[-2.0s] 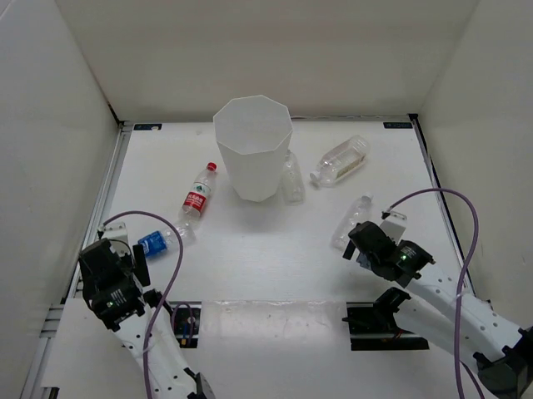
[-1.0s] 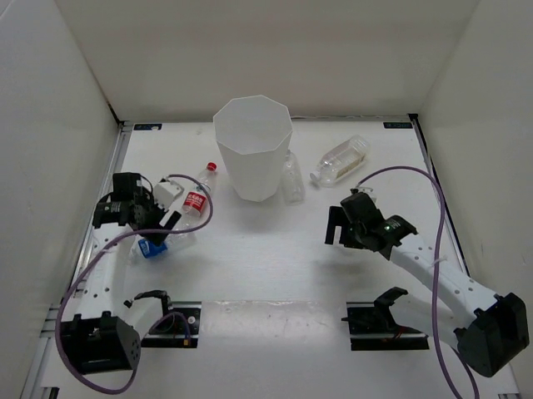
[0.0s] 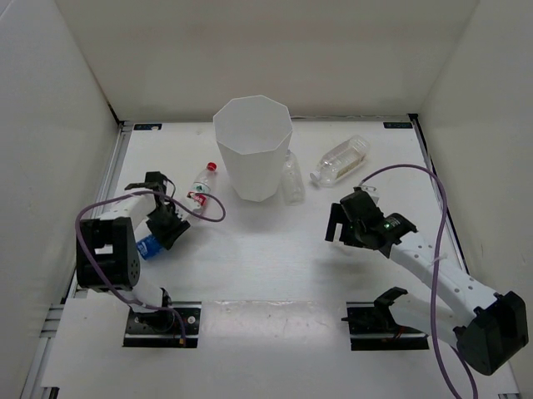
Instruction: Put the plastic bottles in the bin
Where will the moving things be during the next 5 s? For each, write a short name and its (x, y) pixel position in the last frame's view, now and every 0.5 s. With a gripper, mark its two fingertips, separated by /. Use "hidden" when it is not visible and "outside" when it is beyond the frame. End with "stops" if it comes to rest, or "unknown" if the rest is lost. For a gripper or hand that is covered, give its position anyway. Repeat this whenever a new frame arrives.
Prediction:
blue-label plastic bottle: (161, 240) (158, 228) (166, 118) (198, 71) (251, 104) hidden hidden hidden hidden hidden hidden
clear bottle with blue cap: (351, 222) (351, 222) (351, 222) (351, 222) (351, 222) (351, 225) (351, 224) (351, 225) (351, 219) (357, 184) (354, 128)
robot's left gripper: (162, 236)/(170, 247) (156, 227)/(168, 235) (142, 116)/(159, 124) (209, 33)/(229, 42) (252, 97)/(267, 105) (252, 109)/(275, 123) (159, 86)/(195, 92) (111, 168)/(144, 166) (107, 176)/(139, 172) (106, 181)/(138, 176) (105, 188)/(137, 182)
robot's right gripper: (329, 235)/(358, 240) (330, 233)/(360, 238) (330, 232)/(359, 238) (331, 234)/(360, 242) (333, 234)/(361, 244) (334, 231)/(363, 241) (350, 210)/(377, 224) (343, 208)/(368, 221) (346, 211)/(363, 219) (350, 200)/(367, 208) (351, 110)/(373, 117)

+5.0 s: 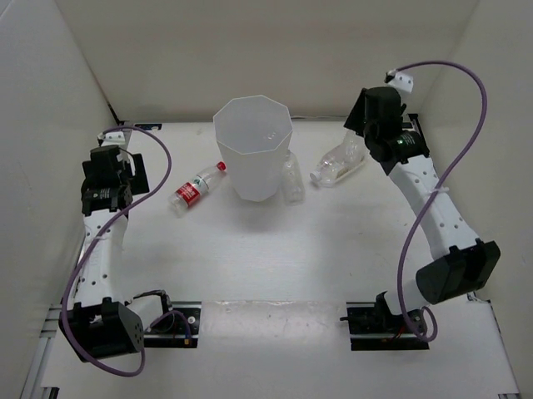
red-label plastic bottle: (197, 188) (197, 188) (197, 188) (197, 188) (197, 188) (197, 188) (197, 188) (198, 189) (200, 189) (191, 183) (154, 86)
clear bottle with blue cap: (359, 134) (309, 77) (269, 90) (249, 136) (243, 159) (245, 158) (247, 157) stops
robot's left gripper: (105, 188)/(137, 182) (107, 191)/(139, 186) (106, 195)/(138, 190) (108, 198)/(140, 193) (126, 193)/(155, 202) (180, 179)/(196, 197) (185, 178)/(202, 194) (182, 179)/(199, 194) (189, 188)/(205, 201) (179, 192)/(191, 197) (146, 87)/(164, 92)
robot's right gripper: (354, 116)/(374, 124) (295, 56)/(321, 54) (247, 88)/(268, 81) (243, 94)/(273, 84) (255, 77)/(290, 67) (288, 111)/(323, 101) (309, 117)/(346, 109) (310, 123)/(347, 116) (312, 127)/(348, 120) (316, 128)/(352, 122) (316, 140)/(352, 135)

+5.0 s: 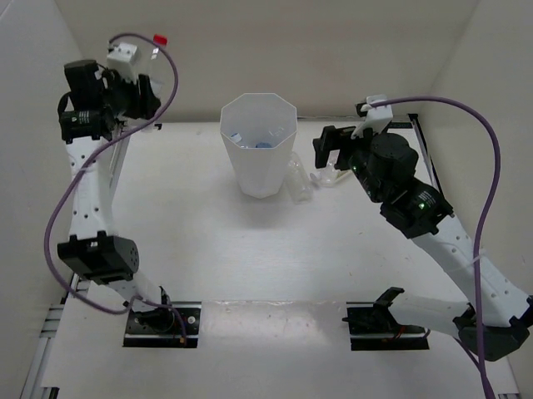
red-label plastic bottle: (152, 86) (218, 86) (263, 94) (264, 122) (271, 140) stops
wide clear plastic bottle: (341, 160) (341, 160) (341, 160) (341, 160) (341, 160) (341, 161) (340, 161) (339, 163) (351, 134) (318, 56) (264, 83)
robot's left gripper: (144, 98)/(161, 102) (238, 53)/(254, 63) (256, 105)/(270, 113) (257, 121)/(273, 132) (250, 112)/(274, 126) (192, 98)/(223, 112) (170, 125)/(200, 137) (162, 134)/(192, 144) (159, 137)/(189, 147) (136, 140)/(168, 147) (132, 152)/(164, 157)
robot's right gripper: (315, 139)/(351, 133) (336, 150)/(371, 153) (342, 154)/(376, 159) (343, 154)/(377, 160) (355, 144)/(387, 157) (355, 136)/(372, 157) (337, 148)/(354, 166) (331, 162)/(346, 178) (345, 145)/(364, 157) (314, 37)/(345, 48) (248, 93)/(276, 92)

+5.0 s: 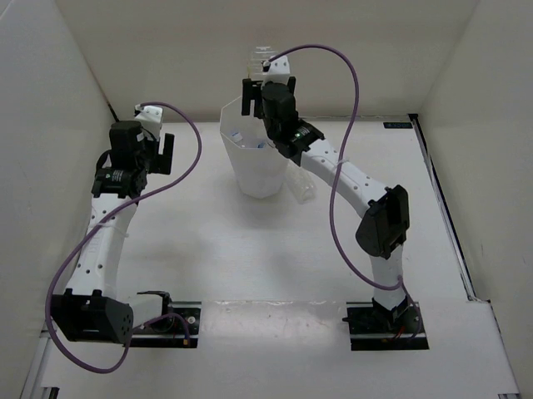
red-label plastic bottle: (272, 140) (267, 153) (266, 158) (266, 159) (264, 159) (261, 159) stops
wide clear plastic bottle: (262, 85) (251, 122) (247, 136) (247, 136) (246, 136) (242, 135) (241, 135) stops
slim clear bottle with white cap: (299, 175) (299, 175) (299, 175) (299, 175) (300, 175) (303, 173) (317, 160) (303, 66) (268, 85) (256, 115) (256, 118)
robot's left gripper: (132, 152)/(164, 157) (133, 152)/(165, 157) (132, 152)/(164, 158) (133, 158)/(165, 162) (129, 165)/(160, 169) (125, 167)/(157, 170) (123, 168)/(155, 171) (123, 171)/(154, 172) (120, 178)/(152, 179) stops
robot's right gripper: (248, 95)/(276, 93) (246, 94)/(278, 90) (264, 94)/(296, 90) (329, 121)/(358, 122) (299, 172)/(321, 168) (290, 187)/(313, 183) (305, 175)/(319, 176) (297, 64)/(316, 65) (247, 109)/(265, 107) (249, 116)/(278, 112) (287, 89)/(322, 85)

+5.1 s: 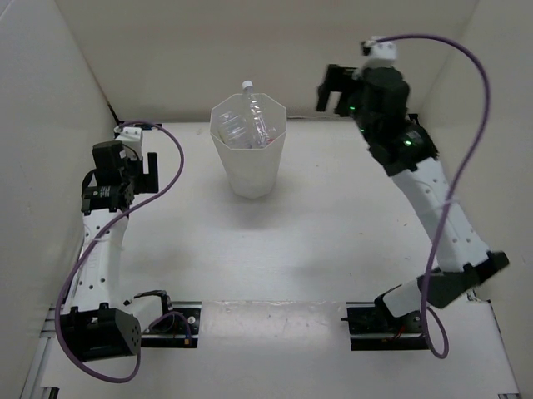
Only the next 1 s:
robot's left gripper: (119, 179)/(151, 179) (116, 191)/(148, 189) (114, 196)/(146, 194)
robot's right gripper: (319, 88)/(354, 89) (359, 166)/(389, 176) (357, 166)/(387, 177)

